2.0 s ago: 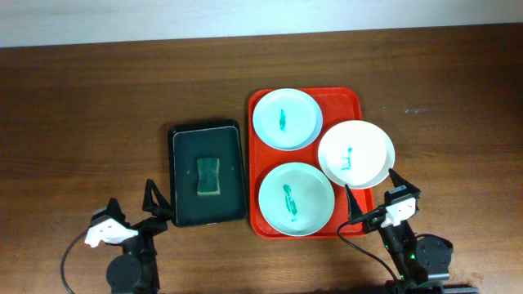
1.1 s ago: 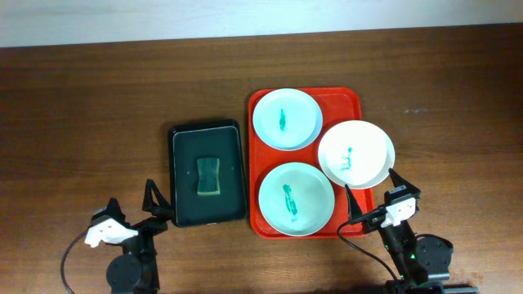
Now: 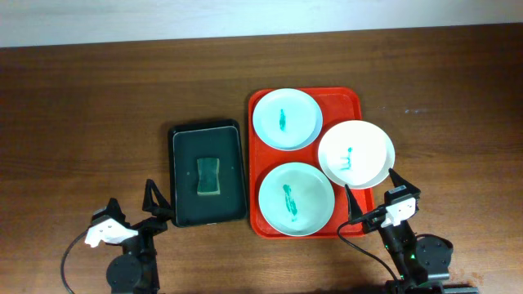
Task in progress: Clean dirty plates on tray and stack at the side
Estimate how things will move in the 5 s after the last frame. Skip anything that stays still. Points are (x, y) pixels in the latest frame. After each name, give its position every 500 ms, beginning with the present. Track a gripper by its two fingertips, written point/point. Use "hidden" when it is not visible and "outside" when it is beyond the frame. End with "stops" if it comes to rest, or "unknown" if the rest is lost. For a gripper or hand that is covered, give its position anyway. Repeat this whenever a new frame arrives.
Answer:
robot's left gripper: (115, 199)/(149, 181) (115, 199)/(149, 181) (114, 200)/(148, 181) (117, 191)/(154, 175) (121, 141)/(164, 125) (172, 170)/(211, 158) (206, 180)/(219, 178) (196, 170)/(221, 166) (211, 189)/(211, 189) (202, 164)/(209, 162) (186, 149)/(207, 146)
robot's right gripper: (348, 185)/(388, 171) (348, 185)/(388, 171) (348, 185)/(388, 171) (346, 193)/(388, 168) (350, 178)/(390, 161) (342, 182)/(370, 171) (344, 185)/(368, 177) (346, 187)/(366, 182) (347, 190)/(367, 185) (356, 196)/(378, 196) (361, 199)/(381, 201)

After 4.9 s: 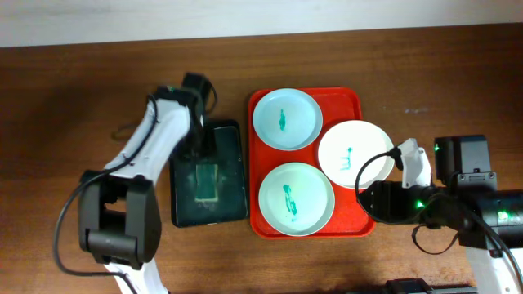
green and yellow sponge: (207, 183) (207, 183) (206, 186) (205, 189) (221, 173) (238, 158) (284, 184) (292, 194) (272, 180) (296, 208) (284, 191)
pale green plate: (297, 199) (297, 199) (297, 199) (297, 199) (294, 198) (292, 198) (292, 190) (292, 190) (292, 188) (293, 189) (292, 185)
robot's left gripper: (191, 158)/(207, 155) (205, 175)/(218, 174) (198, 179)/(216, 178) (207, 189)/(207, 189) (219, 150)/(219, 150) (241, 150)/(241, 150) (288, 175)/(288, 175) (296, 190)/(296, 190) (276, 175)/(276, 175) (302, 209)/(302, 209) (277, 179)/(277, 179)
robot's right gripper: (358, 199)/(380, 201) (354, 218)/(373, 222) (347, 212)/(365, 215) (345, 206)/(364, 209) (332, 199)/(342, 201) (327, 196)/(328, 196) stops

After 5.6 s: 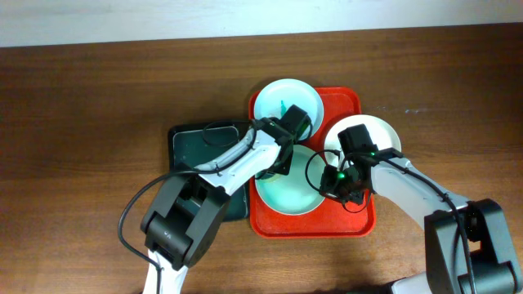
green and yellow sponge: (269, 171) (244, 161) (196, 161) (212, 164) (249, 179) (278, 190) (269, 184) (270, 177) (268, 176) (248, 159) (211, 153)
pale green plate: (291, 180) (293, 188) (293, 189) stops
robot's left gripper: (265, 164)/(265, 164) (244, 154)/(244, 154) (195, 156)/(195, 156) (213, 159)/(213, 159) (266, 165)/(266, 165) (286, 183)/(286, 183) (264, 177)/(264, 177) (276, 173)/(276, 173) (266, 175)/(266, 175) (254, 153)/(254, 153) (210, 148)/(210, 148)

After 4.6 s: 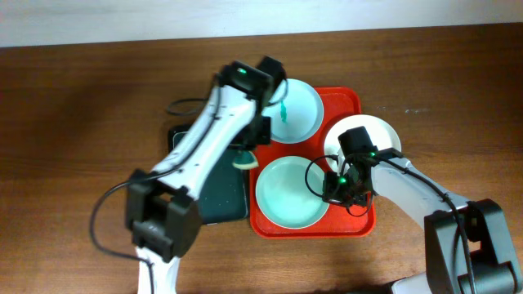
green and yellow sponge: (245, 157) (212, 155) (213, 170) (214, 177) (214, 177) (214, 177) hidden hidden hidden hidden (214, 177)
pale green plate: (293, 192) (294, 193) (297, 195) (276, 180) (234, 149) (218, 146) (212, 149) (212, 149) (212, 149) (214, 152) (271, 137)
robot's left gripper: (246, 148)/(246, 148) (210, 158)/(210, 158) (191, 174)/(223, 171) (85, 175)/(128, 146) (75, 181)/(117, 149) stops
robot's right gripper: (329, 200)/(330, 200) (329, 200)/(330, 200) (329, 199)/(330, 199) (325, 154)/(326, 154) (266, 132)/(266, 132) (253, 137)/(253, 136) (248, 140)/(248, 140) (248, 140)/(248, 140) (248, 140)/(248, 140) (250, 142)/(251, 142) (320, 122)/(321, 122)

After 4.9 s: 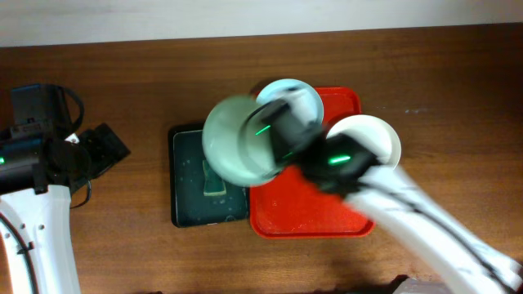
pale green plate: (244, 140) (445, 116) (440, 163) stops
white plate: (363, 149) (363, 149) (363, 149) (363, 149) (363, 149) (363, 149) (363, 149) (363, 149) (348, 160) (306, 180) (307, 180)
robot's left gripper: (75, 181)/(117, 149) (75, 181)/(117, 149) (75, 182)/(117, 149) (75, 182)/(117, 149) (76, 181)/(118, 149) (152, 164)/(189, 154) (170, 166)/(211, 160) (170, 166)/(211, 160) (170, 166)/(211, 160) (170, 166)/(211, 160) (186, 172)/(222, 168)
robot's right gripper: (294, 131)/(294, 131) (483, 148)/(483, 148) (476, 185)/(477, 186) (441, 152)/(456, 166) (363, 148)/(382, 148) (354, 146)/(376, 149) (397, 126)/(414, 129) (390, 139)/(403, 142) (389, 162)/(389, 162) (340, 183)/(347, 185) (357, 152)/(372, 153)

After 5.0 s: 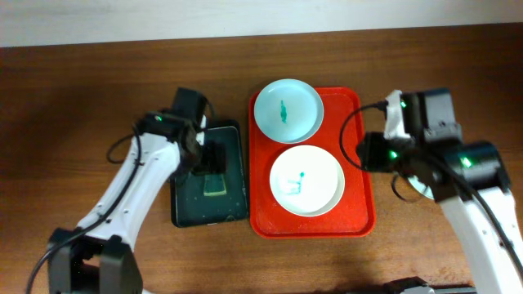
green and yellow sponge: (214, 177) (215, 180) (212, 184) (212, 184) (212, 184) (210, 186) (209, 187) (208, 176) (211, 156) (219, 155) (266, 170)
robot's left gripper: (186, 172)/(222, 168) (214, 188)/(214, 188) (198, 193)/(220, 191) (208, 199)/(216, 198) (199, 168)/(221, 167) (204, 177)/(215, 176) (202, 183)/(214, 183) (208, 167)/(208, 167) (209, 150)/(209, 150) (211, 150)/(211, 150) (278, 155)/(278, 155)
robot's right gripper: (357, 152)/(372, 153) (356, 160)/(371, 162) (357, 161)/(372, 163) (358, 162)/(373, 164) (359, 162)/(374, 164) (359, 165)/(374, 166) (359, 168)/(376, 169) (356, 174)/(372, 177) (343, 174)/(354, 176) (337, 182)/(342, 182) (334, 183)/(336, 184)

